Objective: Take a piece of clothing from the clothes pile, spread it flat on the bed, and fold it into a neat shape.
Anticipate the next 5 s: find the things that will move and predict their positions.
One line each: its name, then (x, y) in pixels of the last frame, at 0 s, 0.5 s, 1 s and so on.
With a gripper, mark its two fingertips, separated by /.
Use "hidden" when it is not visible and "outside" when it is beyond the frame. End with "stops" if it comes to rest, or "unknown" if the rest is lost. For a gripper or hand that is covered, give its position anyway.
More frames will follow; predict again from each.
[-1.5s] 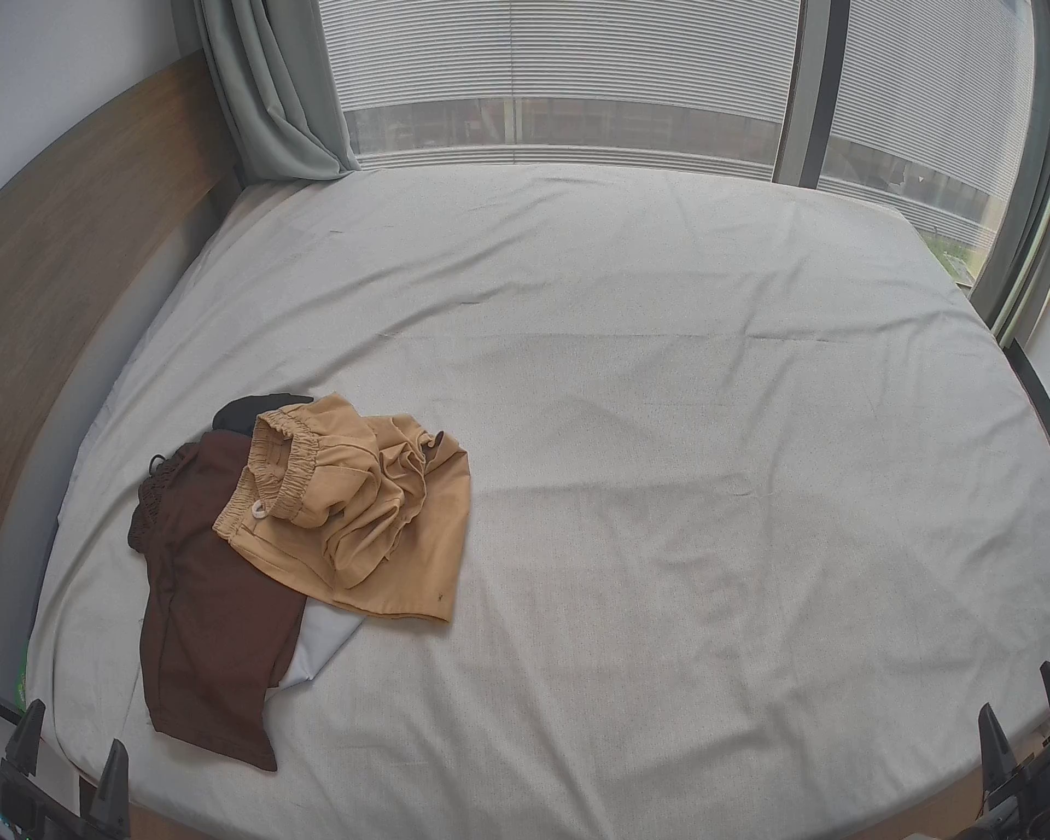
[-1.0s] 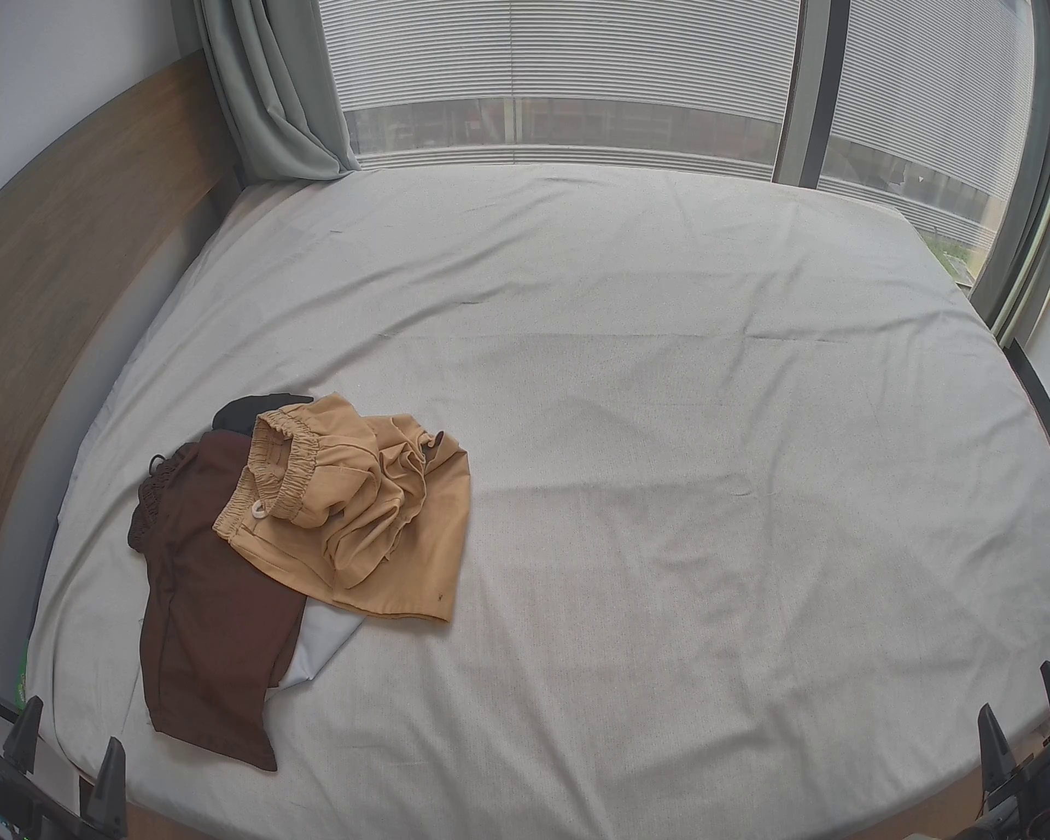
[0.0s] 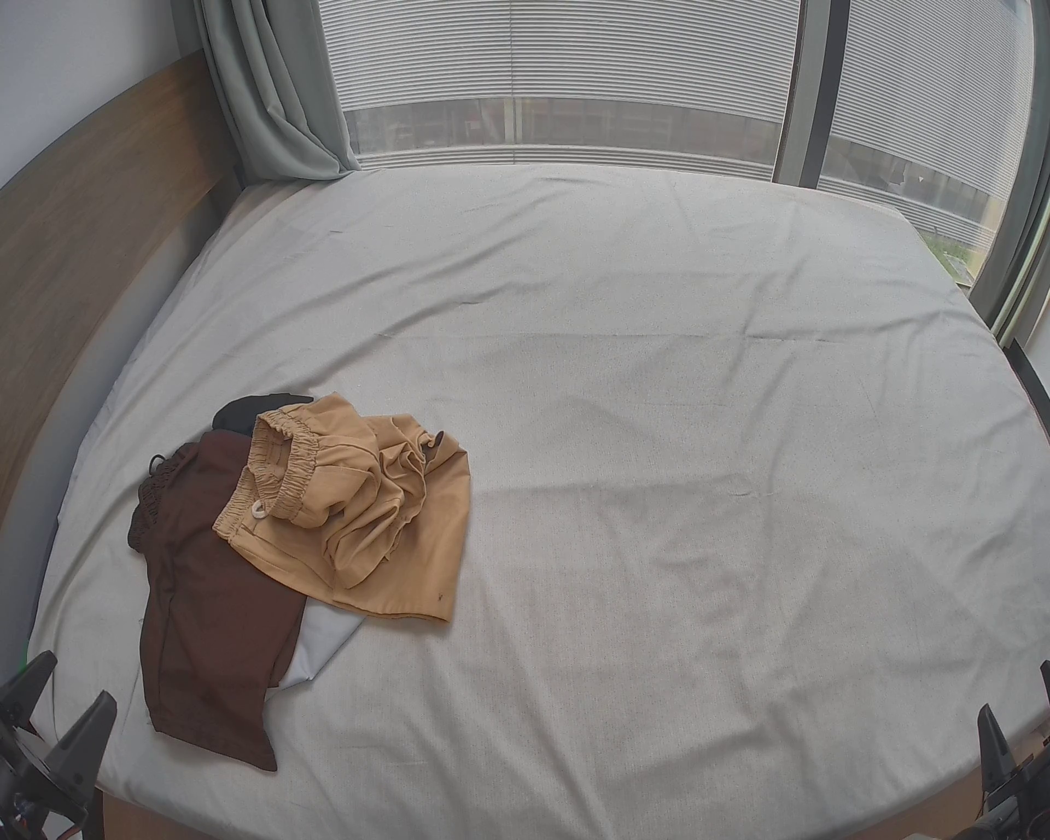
robot's left gripper: (54, 655)/(108, 696) (96, 597)/(140, 618) (148, 574)/(193, 578) (179, 510)/(230, 501) (211, 493)/(261, 475) (237, 481)/(286, 461) (260, 462)/(307, 441) (280, 461)/(327, 441) (299, 462)/(346, 444) (315, 462)/(362, 445) (341, 462)/(344, 461)

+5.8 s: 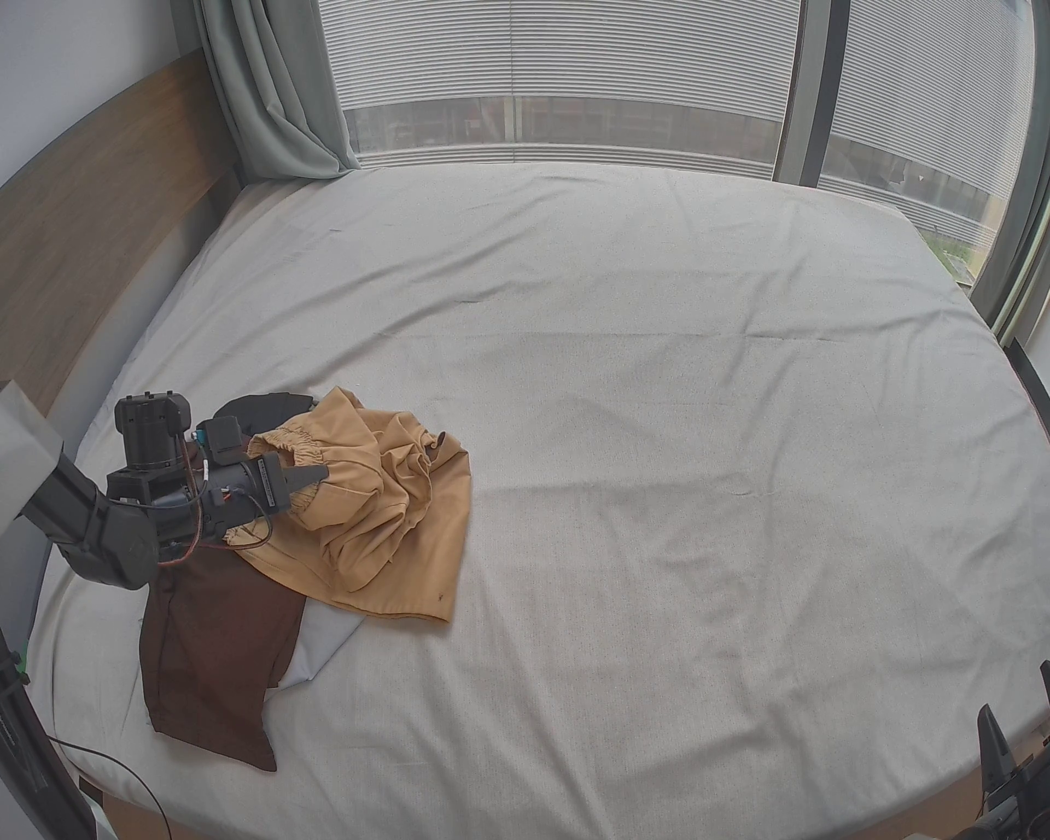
tan drawstring shorts: (356, 505) (356, 504) (356, 502) (364, 496) (375, 488) (385, 481) (417, 485) (459, 497) (533, 504) (644, 492) (712, 497)
robot's left gripper: (325, 474)/(328, 473) (318, 473)/(321, 472) (314, 458)/(317, 457) (298, 427)/(300, 425) (301, 372)/(302, 368) (306, 321)/(308, 316) (359, 312)/(361, 305) (458, 367)/(460, 362) (632, 398)/(636, 393) (798, 251)/(801, 242) (638, 302)/(641, 294)

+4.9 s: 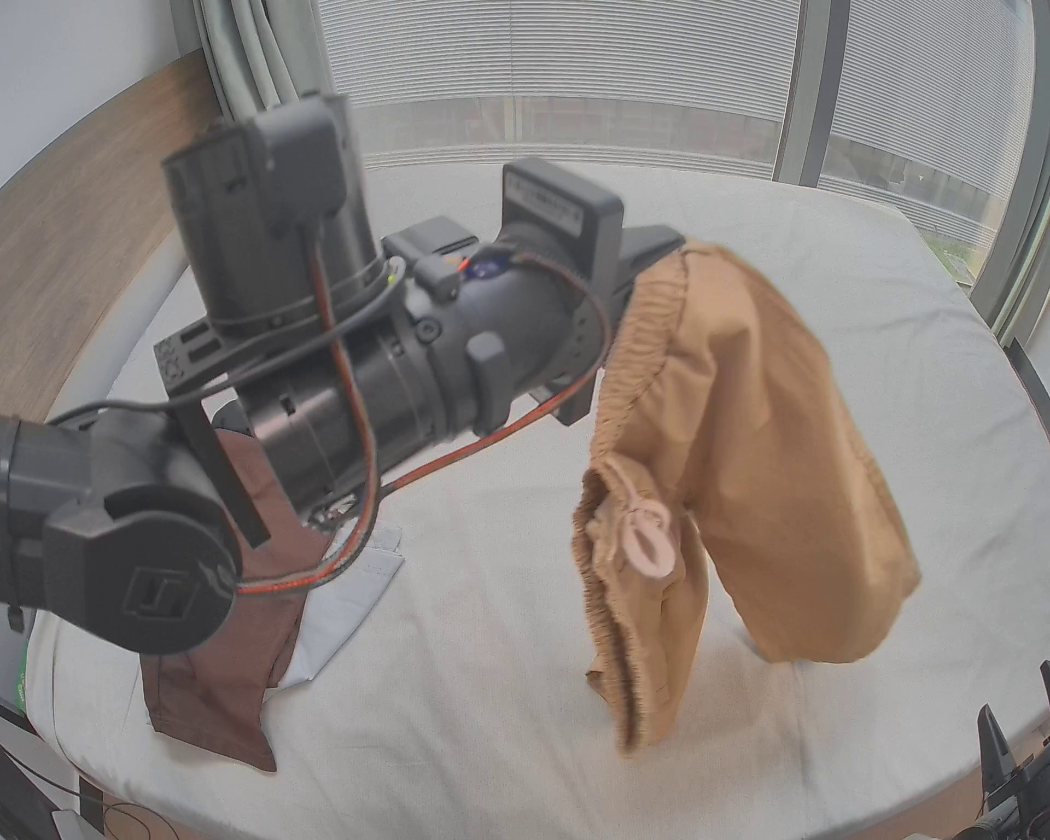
tan drawstring shorts: (733, 482) (629, 555) (579, 587) (565, 591) (550, 595) stops
robot's left gripper: (670, 251)/(672, 242) (548, 423)/(551, 417) (464, 485)/(467, 481) (377, 473)/(379, 469) (346, 515)/(348, 513) (340, 536)/(343, 534) stops
robot's right gripper: (986, 706)/(1044, 663) (986, 706)/(1044, 663) (986, 706)/(1044, 663) (986, 706)/(1044, 663) (986, 706)/(1044, 663) (986, 706)/(1044, 663) (987, 705)/(1044, 663) outside (1038, 600)/outside (974, 617)/(1014, 581) (926, 613)/(967, 576)

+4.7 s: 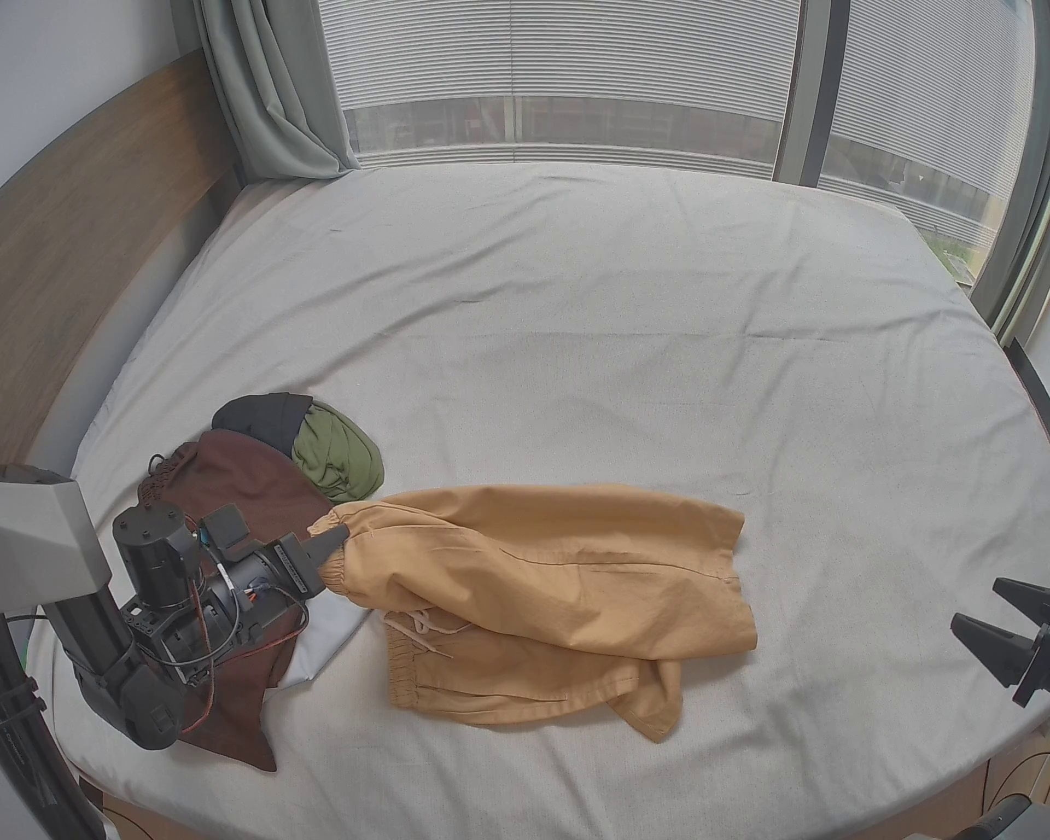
robot's right gripper: (957, 615)/(997, 580) (912, 591)/(945, 556) (864, 556)/(891, 549) (836, 522)/(863, 530) (805, 508)/(833, 524) (768, 527)/(798, 541) (736, 530)/(771, 546) (712, 552)/(747, 570) (692, 551)/(724, 576) (693, 554)/(723, 579) (706, 568)/(708, 571)

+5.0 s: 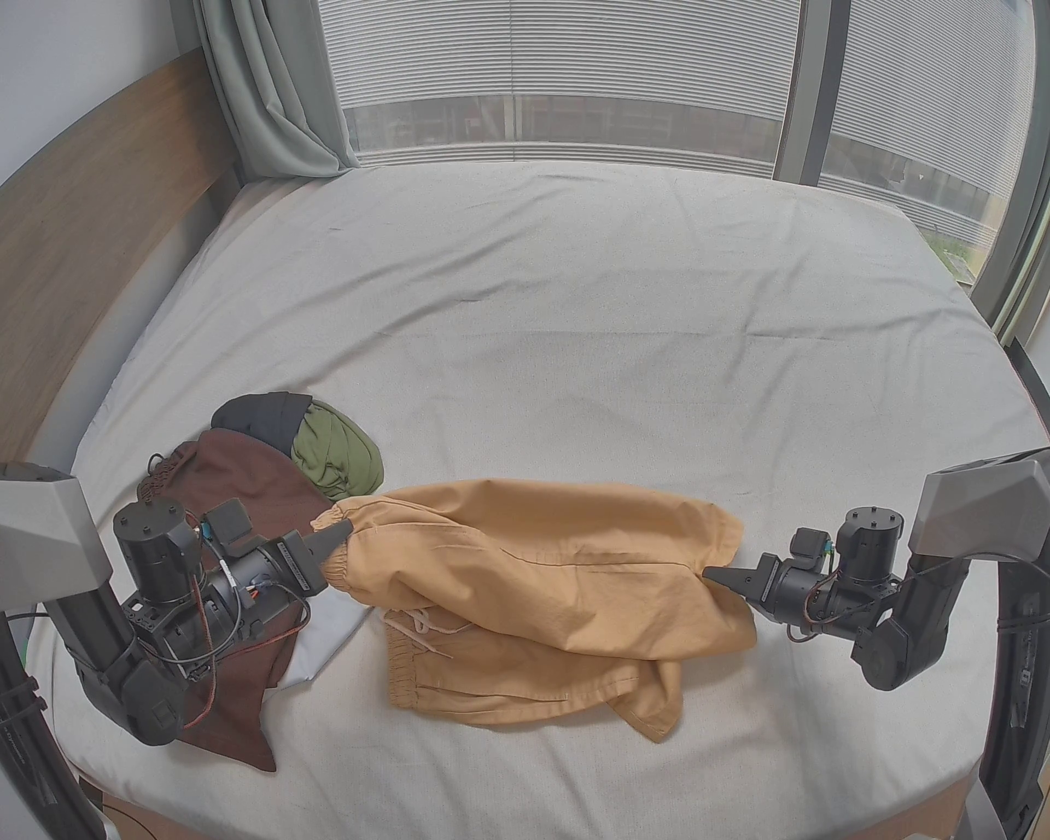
tan drawstring shorts: (545, 596) (545, 595) (546, 594) (546, 594) (546, 594) (547, 592) (548, 591) (547, 591) (547, 590) (548, 588) (547, 573)
robot's left gripper: (347, 528)/(350, 527) (346, 526)/(349, 525) (347, 528)/(350, 527) (347, 527)/(350, 526) (347, 527)/(350, 526) (349, 528)/(352, 526) (349, 523)/(352, 522) (351, 524)/(354, 523) (351, 525)/(354, 524) (352, 523)/(355, 522) (358, 488)/(361, 487)
robot's right gripper: (706, 568)/(708, 571) (729, 559)/(731, 561) (742, 548)/(744, 552) (698, 563)/(717, 583) (695, 550)/(714, 569) (704, 555)/(705, 556) (706, 550)/(707, 551) (692, 546)/(714, 557) (695, 548)/(709, 555) (702, 553)/(704, 553) (719, 520)/(720, 520)

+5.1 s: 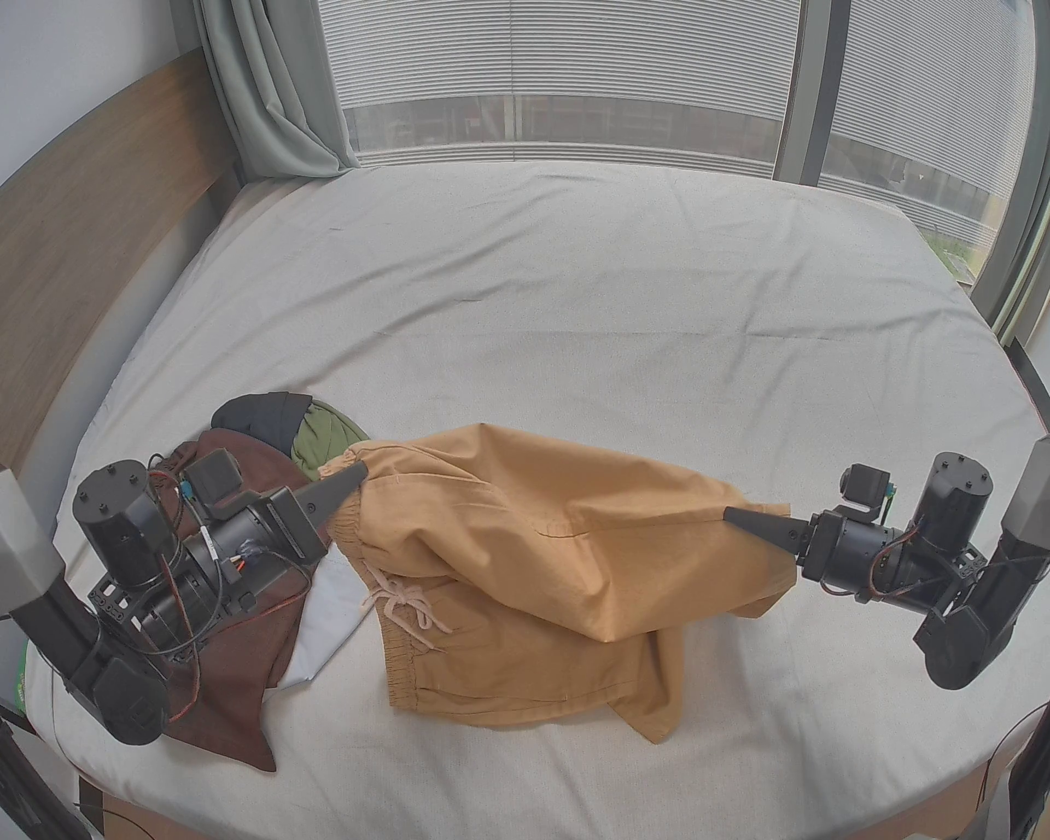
tan drawstring shorts: (546, 569) (548, 545) (548, 536) (550, 533) (552, 530) stops
robot's left gripper: (360, 471)/(363, 470) (336, 414)/(338, 413) (319, 410)/(322, 409) (305, 416)/(308, 415) stops
robot's right gripper: (727, 511)/(728, 511) (762, 470)/(762, 470) (782, 436)/(783, 436) (789, 421)/(789, 422) (802, 401)/(802, 402) (810, 394)/(810, 395) (815, 392)/(815, 392) stops

